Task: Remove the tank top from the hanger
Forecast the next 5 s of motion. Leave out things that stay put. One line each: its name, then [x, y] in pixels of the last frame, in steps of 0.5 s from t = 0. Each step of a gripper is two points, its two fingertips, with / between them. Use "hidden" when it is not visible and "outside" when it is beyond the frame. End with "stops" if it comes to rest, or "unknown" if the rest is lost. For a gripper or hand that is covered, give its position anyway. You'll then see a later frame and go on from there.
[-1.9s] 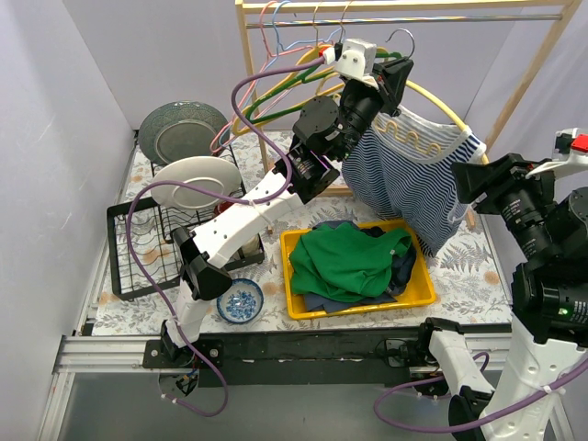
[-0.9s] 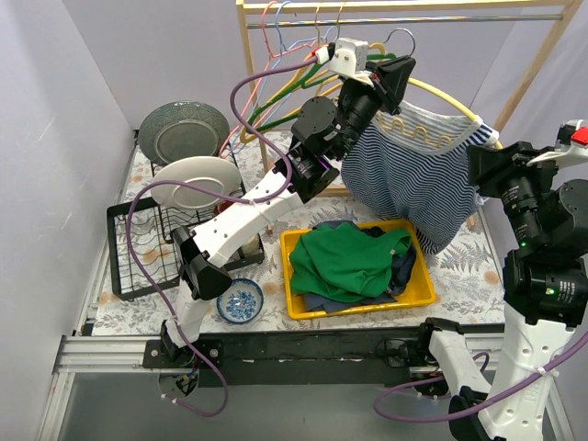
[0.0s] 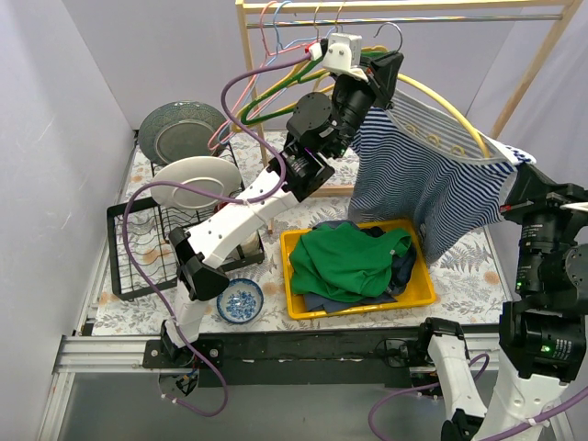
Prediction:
blue and white striped tank top: [429, 181] [417, 179] [404, 174] [393, 176] [388, 180] [373, 185] [343, 197] [320, 226] [322, 242] [327, 240] [328, 237]
yellow hanger with wavy bar: [409, 108] [409, 111] [395, 123] [374, 151] [324, 190] [278, 217] [277, 218] [316, 223] [341, 237] [360, 225] [368, 218]
robot's left gripper: [397, 53]/[397, 53] [391, 50]/[391, 50] [387, 54]/[387, 54] [376, 62]/[376, 63] [355, 109]/[355, 110] [317, 139]/[317, 139] [264, 109]/[264, 109] [323, 121]/[323, 121] [355, 157]/[355, 157] [382, 143]/[382, 143] [384, 139]/[384, 139]
robot's right gripper: [528, 160]/[528, 160] [501, 181]/[501, 181] [488, 179]/[488, 179] [476, 144]/[476, 144] [466, 134]/[466, 134] [471, 106]/[471, 106] [434, 150]/[434, 150] [411, 168]/[434, 146] [393, 143]/[403, 131] [371, 159]/[372, 140] [365, 151]/[367, 143]

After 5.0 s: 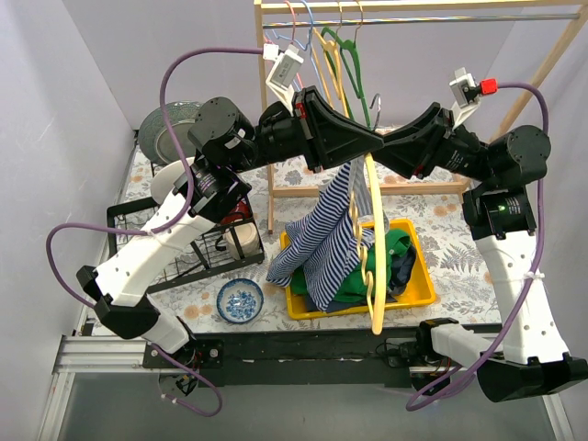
blue and white striped tank top: [328, 237] [329, 238] [330, 235] [331, 227] [337, 225] [364, 212] [394, 205] [376, 226] [362, 245] [365, 251] [360, 258]
yellow hanger with wavy bar: [368, 218] [366, 221] [356, 226] [314, 243] [294, 243] [284, 227] [281, 212] [279, 203] [277, 195] [273, 196] [271, 198]
robot's left gripper: [384, 138]/[384, 138] [383, 136]/[383, 136] [374, 151]/[374, 151] [357, 186]/[357, 186] [301, 169]/[301, 170] [298, 124]/[298, 124] [254, 106]/[254, 106] [246, 97]/[246, 97] [256, 99]/[256, 99] [245, 99]/[245, 100] [239, 100]/[239, 100]
robot's right gripper: [365, 150]/[367, 141] [355, 167]/[356, 151] [353, 143]/[353, 143] [351, 128]/[351, 128] [364, 144]/[364, 144] [428, 109]/[428, 109] [401, 135]/[401, 135] [363, 199]/[363, 199] [330, 276]/[330, 276] [334, 247]/[350, 245] [341, 257]/[348, 256]

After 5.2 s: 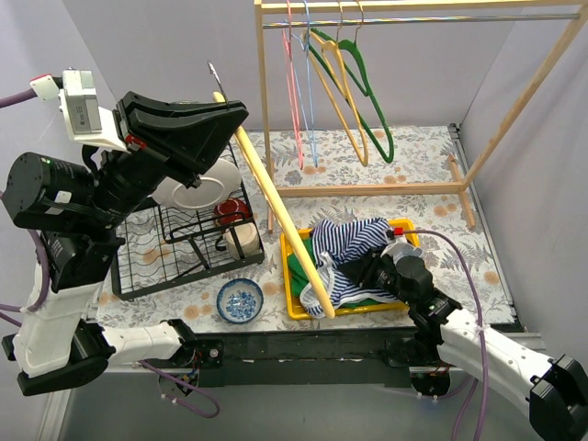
yellow hanger with wavy bar: [272, 198] [276, 197] [301, 191] [349, 176] [393, 162] [411, 159] [420, 152] [423, 151] [438, 138] [455, 132] [442, 129]
robot's left gripper: [244, 102]/[244, 103] [252, 103]/[252, 103] [270, 106]/[270, 106] [337, 84]/[338, 84] [399, 79]/[399, 79] [421, 84]/[421, 84] [420, 83]/[420, 83] [420, 90]/[421, 90] [388, 78]/[404, 98] [344, 70]/[368, 103] [282, 100]/[310, 131]
robot's right gripper: [339, 266]/[344, 266] [355, 242]/[370, 243] [371, 259]/[385, 262] [399, 214]/[430, 219] [429, 186]/[455, 181] [429, 186]/[449, 174] [423, 174]/[442, 165] [426, 181]/[429, 180] [455, 182]/[458, 181] [478, 174]/[482, 172] [437, 165]/[441, 164]

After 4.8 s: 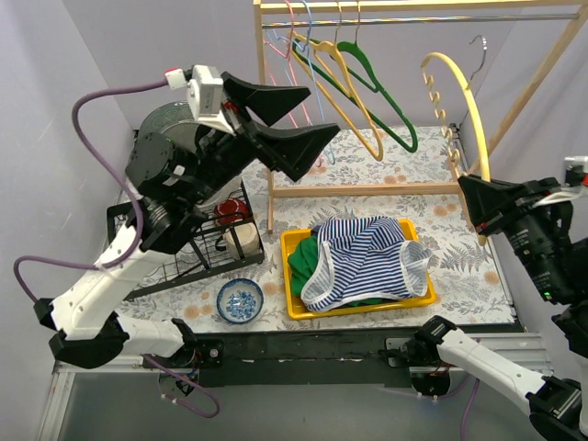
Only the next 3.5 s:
yellow hanger with wavy bar: [460, 138] [405, 110] [409, 99] [413, 89] [409, 89] stops
robot's left gripper: [309, 89]/[336, 121] [247, 118]/[275, 150] [232, 127]/[262, 158] [230, 130]/[259, 161] [235, 134]/[264, 164] [240, 139]/[270, 168] [249, 169]/[278, 192] [240, 181]/[265, 203]
robot's right gripper: [459, 172]/[463, 172] [399, 134]/[404, 134] [405, 115]/[410, 115] [402, 109]/[406, 109] [402, 110]/[407, 110] [412, 128]/[454, 132] [415, 203]/[448, 198] [401, 222]/[430, 215]

